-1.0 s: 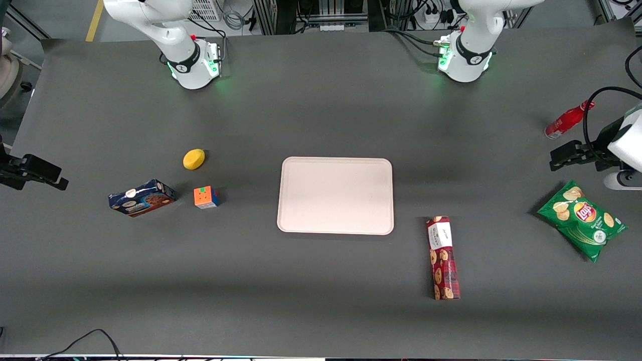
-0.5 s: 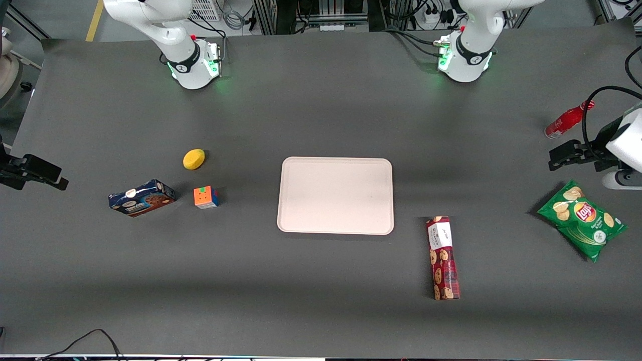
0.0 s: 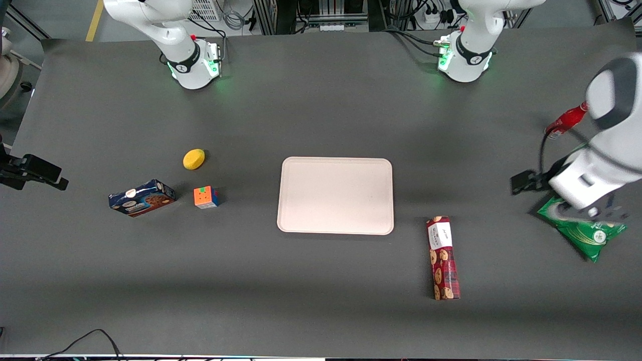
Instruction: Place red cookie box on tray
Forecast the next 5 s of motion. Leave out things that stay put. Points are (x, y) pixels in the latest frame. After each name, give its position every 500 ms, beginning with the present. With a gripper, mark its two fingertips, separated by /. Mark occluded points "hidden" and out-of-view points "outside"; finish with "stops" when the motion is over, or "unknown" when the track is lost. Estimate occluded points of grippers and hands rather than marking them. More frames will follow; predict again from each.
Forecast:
red cookie box: (442, 258) (442, 258) (442, 258) (442, 258) (438, 253) (418, 229) (398, 204) (380, 190) (378, 186) (380, 188) (382, 190)
gripper: (513, 192)/(551, 196) (452, 229)/(483, 231) (436, 250)/(464, 251) (435, 255)/(462, 256) (441, 257)/(451, 258) (450, 245)/(452, 245) (408, 205)/(410, 206) (377, 185)/(378, 185) (377, 185)/(379, 185) (380, 186)/(382, 186) (381, 189)/(382, 189)

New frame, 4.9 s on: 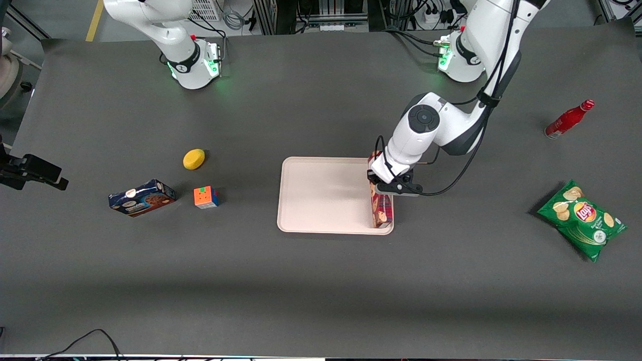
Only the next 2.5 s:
gripper: (380, 188)/(382, 188) (384, 191)/(387, 192) (375, 193)/(399, 194) (419, 206)/(452, 206) (510, 186)/(551, 184) (538, 151)/(582, 149)

